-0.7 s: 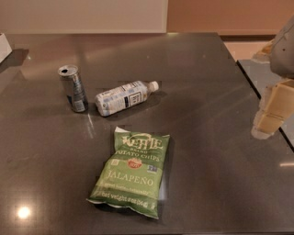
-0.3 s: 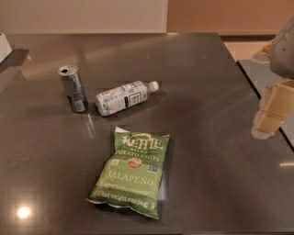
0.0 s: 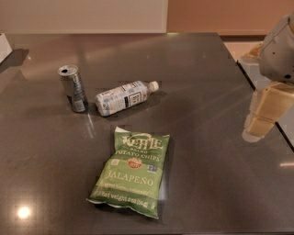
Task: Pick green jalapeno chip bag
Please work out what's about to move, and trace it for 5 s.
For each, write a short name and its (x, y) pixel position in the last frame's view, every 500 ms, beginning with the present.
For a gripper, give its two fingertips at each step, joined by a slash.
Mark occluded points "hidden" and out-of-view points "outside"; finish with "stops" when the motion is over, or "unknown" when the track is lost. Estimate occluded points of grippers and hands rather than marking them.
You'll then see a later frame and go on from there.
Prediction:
green jalapeno chip bag: (132, 173) (132, 173) (132, 173) (132, 173) (132, 173) (132, 173) (129, 169) (126, 165) stops
robot gripper: (239, 61)/(249, 140) (226, 65)/(240, 144) (201, 80)/(218, 158) (169, 102)/(191, 178) (137, 123)/(163, 198) (132, 129)/(156, 197) (134, 145)/(149, 186) (139, 158)/(144, 169) (143, 150)/(146, 152) (145, 140)/(148, 143) (135, 134)/(155, 151)

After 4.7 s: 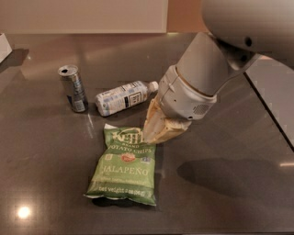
green jalapeno chip bag: (126, 166) (126, 166) (126, 166) (126, 166) (126, 166) (126, 166) (124, 164) (123, 157) (126, 145) (139, 118) (146, 98)
robot gripper: (144, 140)/(147, 143) (131, 132)/(158, 155) (117, 123)/(170, 167) (107, 119)/(177, 175) (103, 125)/(175, 177) (96, 140)/(167, 181) (103, 153)/(152, 177) (114, 156)/(139, 166) (121, 143)/(135, 148) (136, 111)/(151, 118) (145, 91)/(160, 99)

